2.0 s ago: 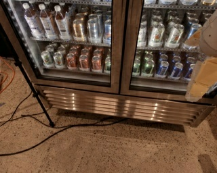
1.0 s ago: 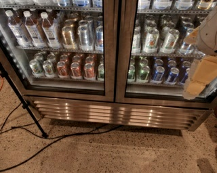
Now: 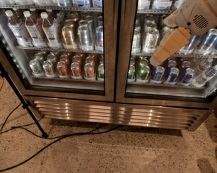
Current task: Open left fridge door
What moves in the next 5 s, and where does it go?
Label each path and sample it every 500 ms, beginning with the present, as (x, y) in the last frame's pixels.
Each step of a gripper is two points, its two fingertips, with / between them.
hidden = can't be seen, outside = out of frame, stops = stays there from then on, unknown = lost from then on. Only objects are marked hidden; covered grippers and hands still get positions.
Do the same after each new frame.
robot gripper: (153, 63)/(164, 22) (142, 68)/(157, 26) (131, 73)/(149, 29) (121, 73)/(140, 30) (111, 62)/(130, 23) (104, 53)/(124, 18) (105, 47)/(124, 15) (106, 41)/(125, 11) (106, 38)/(124, 10) (106, 35)/(121, 9) (105, 32)/(119, 8)

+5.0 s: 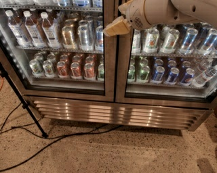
robot gripper: (105, 32)/(119, 8) (104, 30)/(118, 6) (102, 27)/(116, 3) (100, 24)/(114, 1) (99, 21)/(113, 0) (99, 18)/(112, 0) (100, 17)/(113, 0) (100, 17)/(113, 0) (99, 18)/(113, 0) (100, 15)/(111, 0) (104, 8)/(108, 2)

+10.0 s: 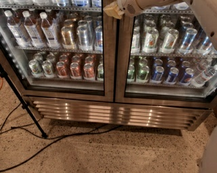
robot gripper: (104, 9)/(109, 2) (104, 9)/(109, 2) (103, 9)/(109, 2) (103, 10)/(109, 2) (103, 10)/(108, 2) (102, 10)/(108, 2) (101, 11)/(108, 2) (100, 12)/(107, 3) (98, 14)/(106, 3) (97, 16)/(106, 4) (97, 16)/(106, 4)

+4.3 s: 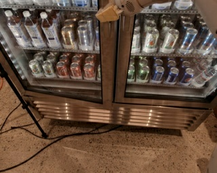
robot gripper: (97, 16)/(106, 4) (97, 16)/(106, 4) (97, 16)/(106, 4) (97, 16)/(106, 4) (98, 16)/(106, 4) (97, 16)/(106, 4) (97, 16)/(106, 4) (97, 22)/(108, 3) (97, 29)/(111, 2) (97, 35)/(113, 1) (96, 36)/(113, 1)

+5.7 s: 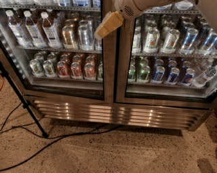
robot gripper: (97, 37)/(113, 1) (96, 37)/(113, 1) (96, 37)/(113, 1) (95, 37)/(112, 1) (95, 38)/(112, 1) (94, 38)/(112, 1) (93, 37)/(112, 1) (92, 37)/(111, 1) (91, 36)/(111, 0) stops

